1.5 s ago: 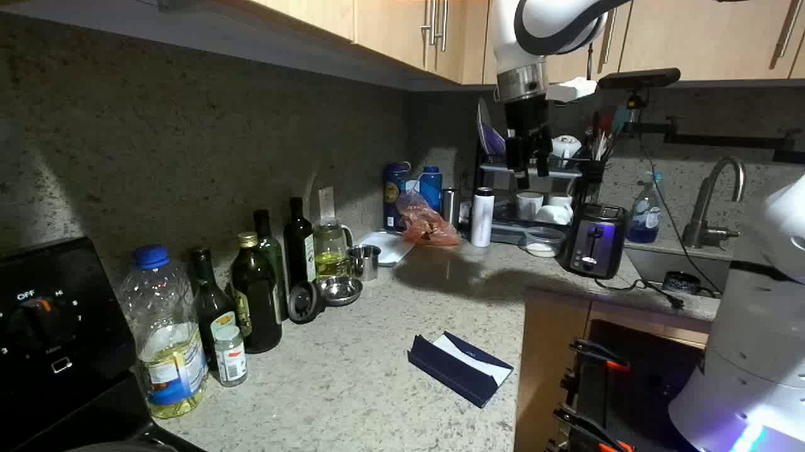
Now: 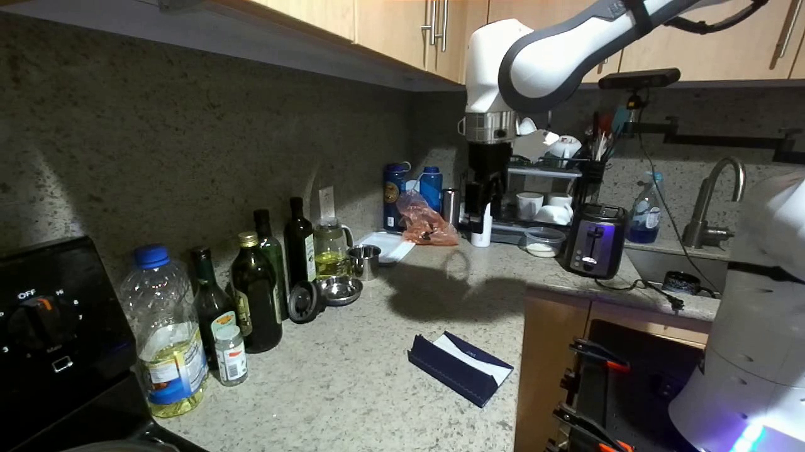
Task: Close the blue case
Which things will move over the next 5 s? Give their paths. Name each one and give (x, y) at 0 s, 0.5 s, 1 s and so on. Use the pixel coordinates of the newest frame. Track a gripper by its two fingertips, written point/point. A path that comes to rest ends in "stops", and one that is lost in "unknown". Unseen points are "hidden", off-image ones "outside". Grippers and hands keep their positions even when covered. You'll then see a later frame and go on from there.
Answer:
gripper: (493, 216)/(477, 231) (490, 229)/(474, 246) (489, 233)/(472, 249) (483, 264)/(463, 278) (494, 293)/(472, 305) (499, 321)/(479, 339) (493, 332)/(475, 352) (484, 339)/(468, 358) (475, 342)/(470, 349) (472, 342)/(472, 342) (482, 338)/(472, 350)

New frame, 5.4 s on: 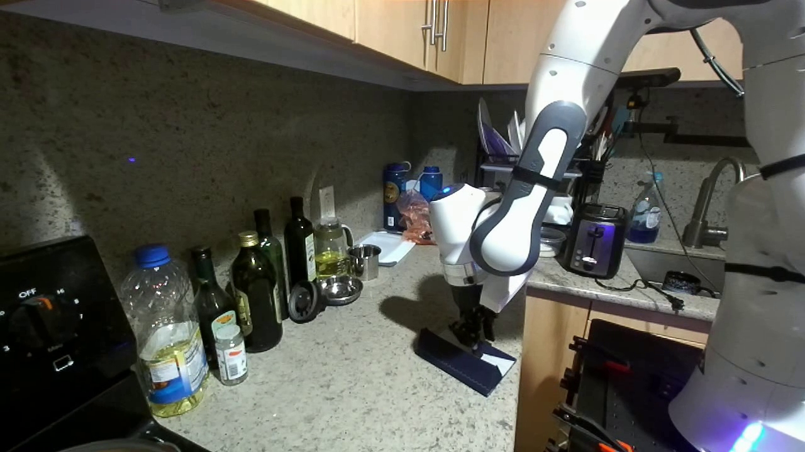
gripper: (489, 339)/(477, 353) (486, 348)/(486, 348) (493, 337)/(482, 347) (505, 325)/(485, 335) (503, 331)/(485, 334) (504, 339)/(488, 342) (503, 345)/(487, 347) (501, 349)/(489, 350) (495, 350)/(490, 350) (487, 342)/(486, 342) (482, 338)/(481, 338)

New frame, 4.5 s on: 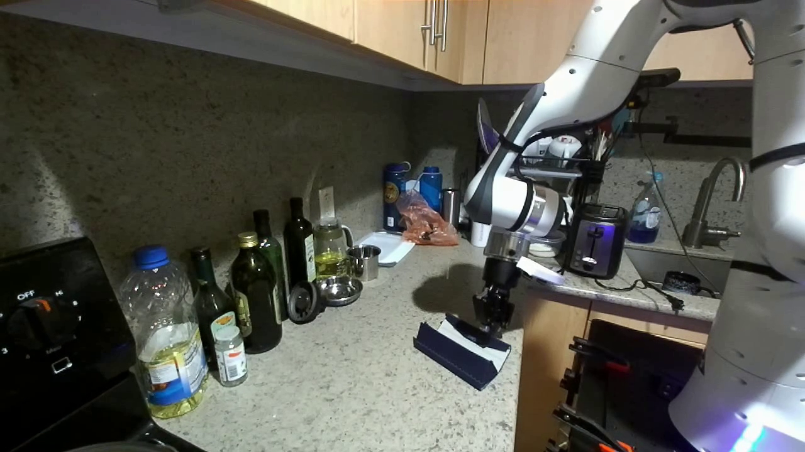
blue glasses case: (463, 352) (458, 350) (453, 348) (451, 347) (451, 349) (449, 351) (445, 353) (443, 354) (442, 355) (440, 358) (439, 361)
gripper: (487, 342)/(486, 342) (482, 338)/(481, 338) (475, 332)/(474, 333) (469, 327)/(468, 328) (471, 330)/(470, 331) (466, 335)/(465, 337) (461, 340)/(460, 342) (458, 340)/(457, 342) (461, 344)/(460, 346) (458, 344)/(455, 349) (458, 331)/(446, 356)

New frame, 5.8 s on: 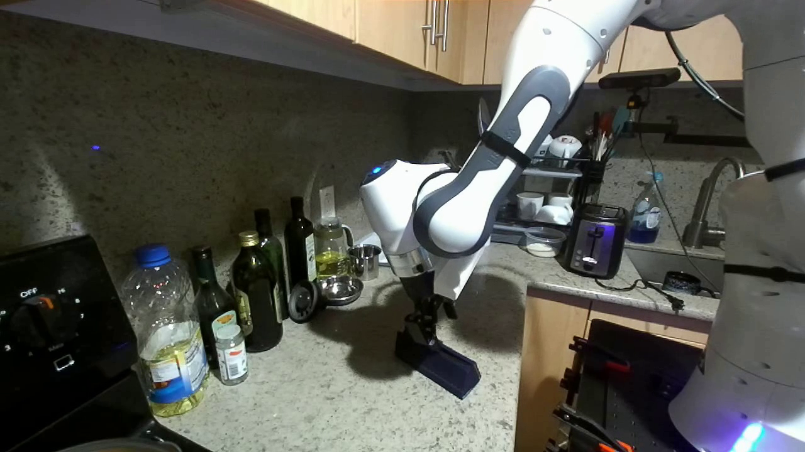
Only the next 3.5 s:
gripper: (451, 319)/(436, 348) (444, 311)/(428, 340) (448, 321)/(433, 351) (459, 337)/(448, 363) (457, 351)/(453, 360) (457, 347)/(451, 361) (451, 321)/(435, 352) (444, 306)/(427, 337)

